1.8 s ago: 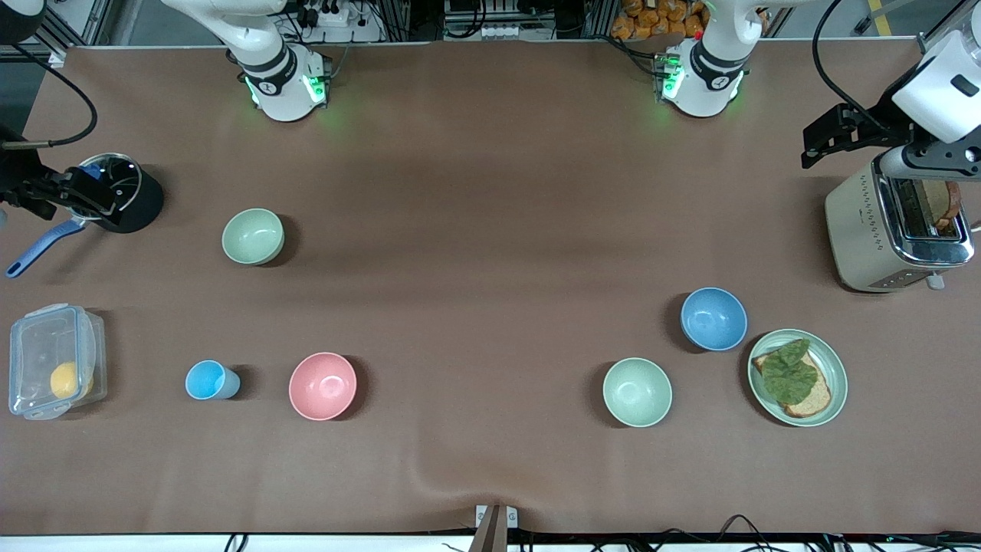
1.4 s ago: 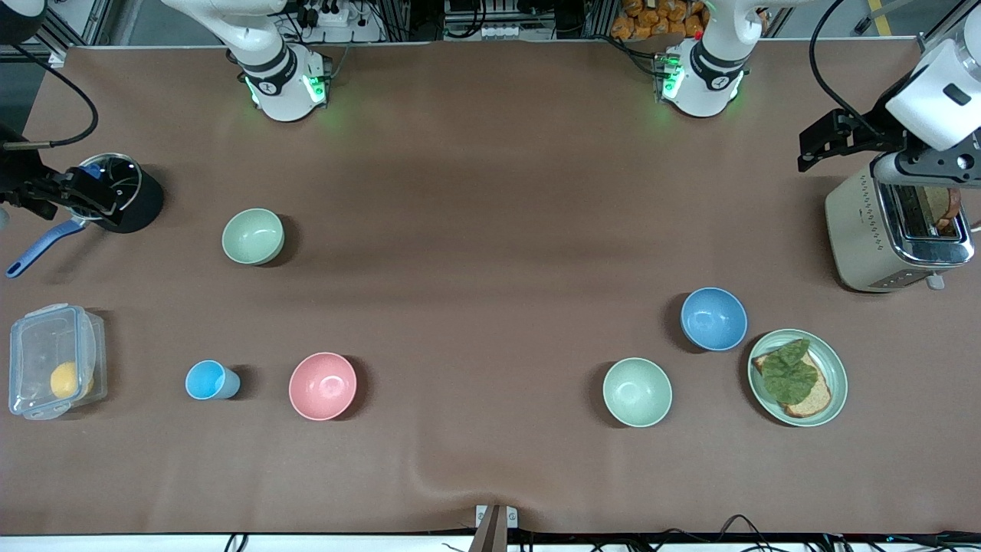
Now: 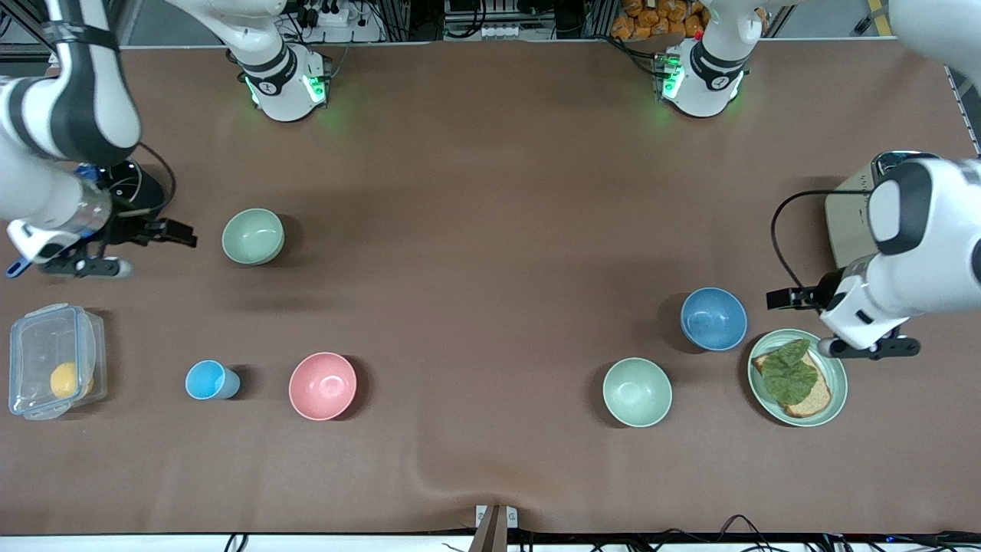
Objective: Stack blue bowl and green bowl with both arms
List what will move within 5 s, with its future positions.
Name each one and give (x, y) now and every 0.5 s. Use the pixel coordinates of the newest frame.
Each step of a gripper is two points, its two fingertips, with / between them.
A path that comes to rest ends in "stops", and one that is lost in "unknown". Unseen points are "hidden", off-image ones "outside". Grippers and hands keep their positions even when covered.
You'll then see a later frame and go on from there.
green bowl: (253, 236) (253, 236) (253, 236) (253, 236) (254, 244) (258, 239) (290, 239) (357, 234) (408, 226) (453, 217) (473, 213)
blue bowl: (713, 319) (713, 319) (713, 319) (713, 319) (713, 319) (714, 323) (729, 327) (707, 307) (667, 284) (624, 263) (590, 244)
robot's left gripper: (771, 305)/(820, 303) (746, 323)/(791, 321) (735, 328)/(776, 325) (722, 320)/(762, 318) (721, 317)/(749, 316) (736, 322)/(739, 322) (756, 328)/(759, 328) (736, 310)/(739, 310) (695, 283)/(698, 283) (650, 267)/(653, 267) (603, 237)/(606, 237)
robot's right gripper: (148, 242)/(193, 243) (169, 238)/(212, 236) (183, 243)/(222, 240) (205, 248)/(233, 246) (225, 252)/(228, 251) (228, 243)/(230, 243) (260, 236)/(262, 237) (333, 228)/(335, 229) (401, 210)/(402, 210) (439, 205)/(441, 206) (453, 203)/(456, 205)

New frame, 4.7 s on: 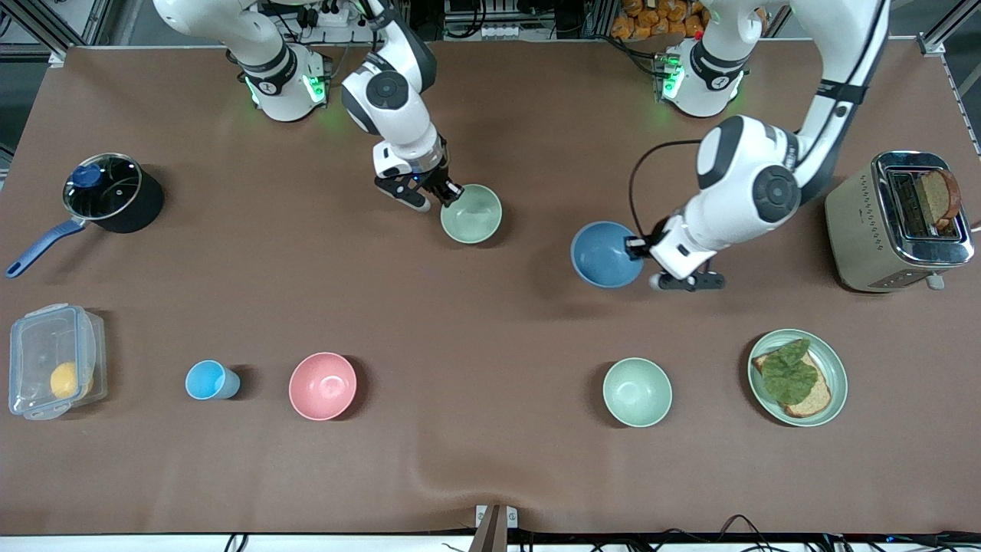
blue bowl: (607, 255) (579, 238) (551, 221) (516, 212) (490, 214) (482, 215) stops
robot's left gripper: (632, 257)/(635, 257) (597, 233)/(599, 233) (578, 223)/(580, 223) (543, 213)/(546, 213) (513, 212)/(515, 212) (507, 217)/(510, 217) (500, 212)/(507, 212) (485, 214)/(519, 210) (530, 254)/(574, 246) (628, 281)/(678, 267) (696, 263)/(752, 253)
robot's right gripper: (447, 204)/(448, 204) (450, 205)/(461, 211) (434, 210)/(458, 234) (447, 216)/(456, 249) (449, 214)/(458, 249) (439, 213)/(450, 247) (440, 212)/(451, 247) (440, 210)/(452, 244) (401, 217)/(416, 252) (334, 225)/(356, 257) (228, 215)/(259, 246)

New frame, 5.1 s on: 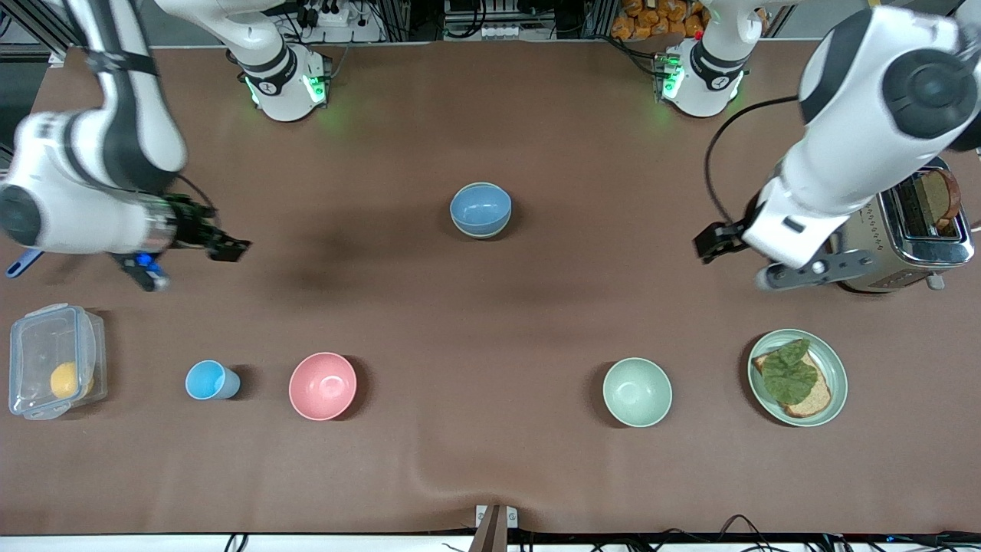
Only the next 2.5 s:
robot's left gripper: (705, 259)/(762, 249) (769, 211)/(832, 206) (775, 201)/(839, 197) (785, 195)/(852, 196) stops
robot's right gripper: (216, 214)/(247, 245) (128, 201)/(167, 227) (87, 190)/(136, 211) (46, 181)/(101, 194) (24, 195)/(82, 201) (35, 195)/(98, 193)

